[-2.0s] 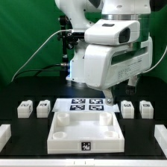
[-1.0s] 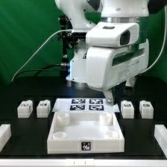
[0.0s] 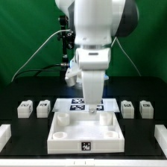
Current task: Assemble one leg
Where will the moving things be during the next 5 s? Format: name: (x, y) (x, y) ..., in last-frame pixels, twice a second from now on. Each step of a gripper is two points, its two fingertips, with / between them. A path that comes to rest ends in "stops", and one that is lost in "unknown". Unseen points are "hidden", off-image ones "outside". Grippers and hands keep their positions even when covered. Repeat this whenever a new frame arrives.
white square tabletop: (86, 132) (86, 132) (83, 133) (82, 134) (114, 141) (122, 144) (127, 144) stops
gripper: (93, 113)/(92, 103) (86, 124)/(86, 114) (86, 120)/(86, 118) (86, 119)/(86, 118) (109, 124)/(109, 123) (120, 129)/(120, 128) (123, 129)/(123, 127) (124, 135)/(121, 123) (123, 135)/(121, 122) (118, 126)/(123, 114) (134, 109)/(155, 103)

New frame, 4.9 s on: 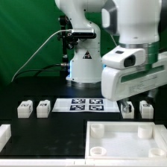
white table leg with tags: (146, 109) (146, 109) (146, 109) (147, 109) (147, 109) (148, 108) (147, 105) (147, 101) (145, 97) (143, 92) (147, 100)
gripper: (130, 111)/(149, 104) (134, 108)/(157, 103) (142, 102)/(165, 98) (141, 105)/(164, 104) (140, 109)/(160, 110) (145, 109)/(155, 109) (145, 109)/(155, 109) (144, 98)/(155, 97) (146, 81)/(158, 80) (138, 79)/(152, 78) (139, 86)/(153, 84)

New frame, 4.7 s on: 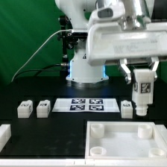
white square tabletop: (127, 144) (124, 144) (122, 143) (122, 143) (122, 143) (127, 145) stops
white table leg with tags: (143, 90) (151, 107) (159, 123) (159, 124) (151, 129) (160, 136) stops
gripper: (135, 82)/(149, 81) (154, 95)/outside (156, 121)/outside (151, 116)/(166, 114) (142, 119)/(157, 117) (149, 128)/(164, 126) (148, 129)/outside (145, 131)/outside (145, 131)/outside (141, 126)/outside (142, 126)/outside

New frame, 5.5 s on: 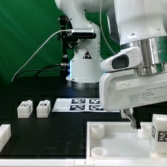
gripper: (142, 126)/outside (145, 123)/outside (144, 127)/outside (152, 126)/outside (153, 124)/outside (158, 123)/(166, 127) (148, 124)/outside (144, 129)/outside (153, 129)/outside (155, 127)/outside (159, 127)/outside

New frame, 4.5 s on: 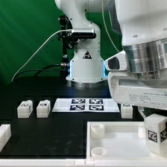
white table leg with tags: (158, 136) (158, 137) (159, 137) (159, 137) (158, 137) (158, 137) (159, 137) (160, 138) stops
gripper: (155, 127)/outside (159, 127)/outside (147, 127)/outside (140, 132)/outside (149, 132)/(166, 130) (149, 132)/(165, 130) (151, 131)/(166, 131) (145, 131)/outside (142, 132)/outside (152, 130)/outside (160, 127)/outside

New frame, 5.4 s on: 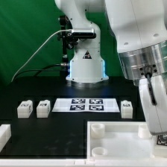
white table leg with tags: (161, 138) (161, 138) (161, 138) (160, 138) (159, 138) (159, 138) (160, 138) (160, 138) (158, 138) stops
gripper: (164, 130)/(166, 137) (157, 130)/outside (146, 132)/outside (150, 134)/outside (155, 134)/(164, 139) (156, 133)/(162, 139) (148, 131)/outside (140, 134)/outside (150, 134)/(166, 132) (149, 134)/(166, 134) (151, 133)/(166, 134)

